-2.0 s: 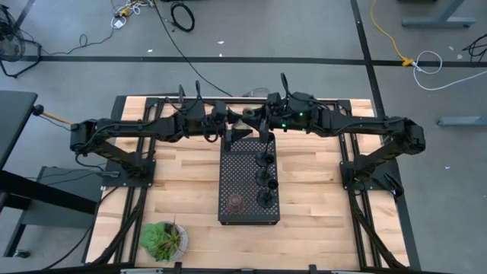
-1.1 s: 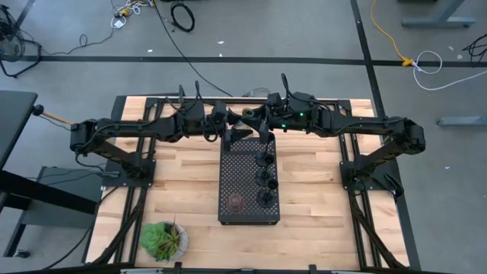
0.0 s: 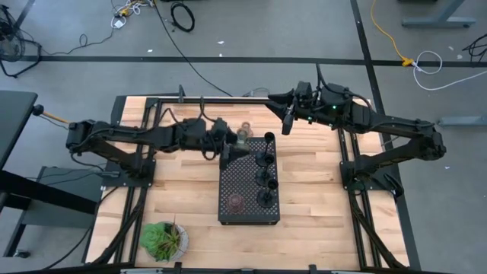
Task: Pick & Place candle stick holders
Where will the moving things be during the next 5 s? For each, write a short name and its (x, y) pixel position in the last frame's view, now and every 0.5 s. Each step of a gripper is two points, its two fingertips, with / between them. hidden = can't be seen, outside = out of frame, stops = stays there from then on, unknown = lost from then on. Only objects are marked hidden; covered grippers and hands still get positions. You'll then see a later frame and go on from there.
green glass candle holder: (242, 139) (237, 157) (226, 168) (209, 175) (198, 173) (213, 169) (220, 169) (231, 171) (237, 171) stops
robot's left gripper: (247, 140)/(249, 150) (240, 157)/(243, 169) (231, 167)/(235, 179) (213, 169)/(220, 181) (204, 167)/(210, 177) (220, 168)/(222, 179) (228, 166)/(229, 178) (242, 170)/(242, 182) stops

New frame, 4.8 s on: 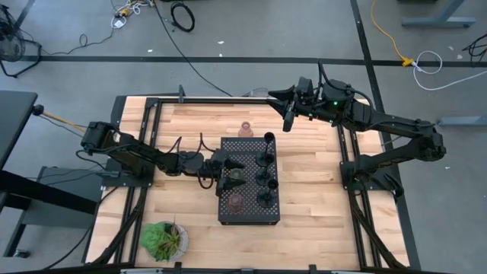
robot's left gripper: (245, 169)/(246, 182) (246, 169)/(246, 181) (246, 166)/(246, 178) (247, 163)/(246, 175) (237, 137)/(235, 148) (233, 124)/(232, 134) stops
robot's right gripper: (266, 99)/(269, 93) (266, 99)/(269, 93) (266, 101)/(269, 94) (266, 101)/(269, 94) (273, 91)/(277, 86) (271, 100)/(274, 95) (260, 125)/(262, 118) (249, 129)/(253, 117) (247, 131)/(251, 119) (248, 123)/(253, 112) (251, 125)/(255, 113)

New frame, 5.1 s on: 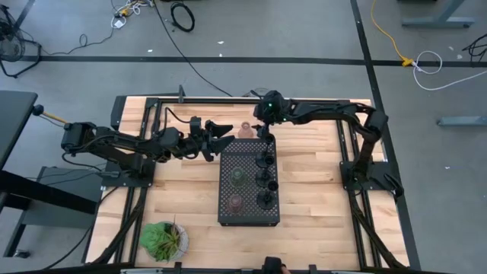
pink glass candle holder: (245, 131) (243, 131) (243, 131) (243, 132) (243, 132) (243, 128) (239, 117) (238, 108) (242, 102) (245, 122) (244, 138)
robot's right gripper: (252, 127)/(255, 115) (249, 129)/(250, 116) (248, 132)/(247, 118) (245, 134)/(244, 121) (241, 133)/(240, 121) (241, 128)/(241, 122) (236, 116)/(237, 110) (233, 102)/(234, 96) (239, 98)/(241, 91) (244, 116)/(245, 109) (241, 136)/(242, 129)

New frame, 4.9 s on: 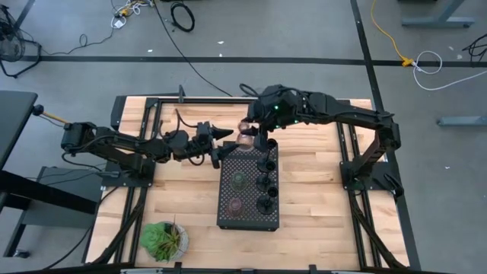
pink glass candle holder: (245, 136) (238, 145) (234, 145) (234, 146) (234, 147) (235, 153) (236, 154) (240, 155) stops
robot's left gripper: (234, 131)/(239, 143) (236, 134)/(239, 147) (237, 138)/(239, 150) (238, 141)/(238, 148) (238, 143)/(238, 147) (238, 149)/(239, 153) (238, 146)/(239, 151) (246, 148)/(247, 154) (245, 149)/(246, 154) stops
robot's right gripper: (241, 133)/(243, 125) (233, 142)/(234, 134) (229, 142)/(229, 134) (226, 144)/(227, 136) (227, 142)/(228, 135) (225, 133)/(227, 122) (231, 126)/(233, 116) (233, 126)/(235, 116) stops

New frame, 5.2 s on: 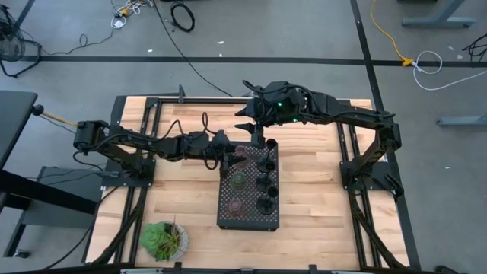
robot's left gripper: (245, 150)/(246, 158) (245, 149)/(247, 158) (248, 148)/(250, 157) (248, 146)/(249, 156) (241, 139)/(242, 149) (221, 130)/(223, 140) (192, 127)/(195, 136) (172, 128)/(177, 135) (175, 129)/(182, 135) (186, 150)/(191, 154) (187, 155)/(192, 161)
robot's right gripper: (235, 126)/(236, 116) (235, 126)/(236, 116) (234, 125)/(235, 115) (234, 125)/(234, 114) (234, 119)/(236, 108) (258, 114)/(260, 104) (286, 117)/(289, 109) (298, 128)/(301, 121) (297, 139)/(298, 135) (296, 147)/(299, 144) (296, 150)/(300, 146)

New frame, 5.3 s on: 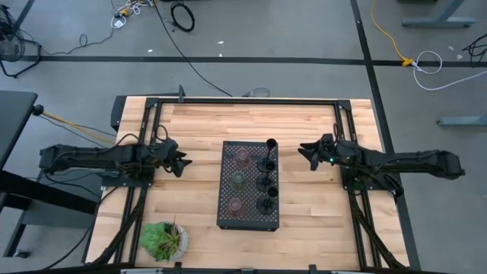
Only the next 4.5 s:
robot's left gripper: (187, 155)/(192, 161) (188, 148)/(191, 153) (190, 142)/(191, 147) stops
robot's right gripper: (297, 149)/(300, 145) (301, 146)/(302, 142) (311, 142)/(310, 137) stops

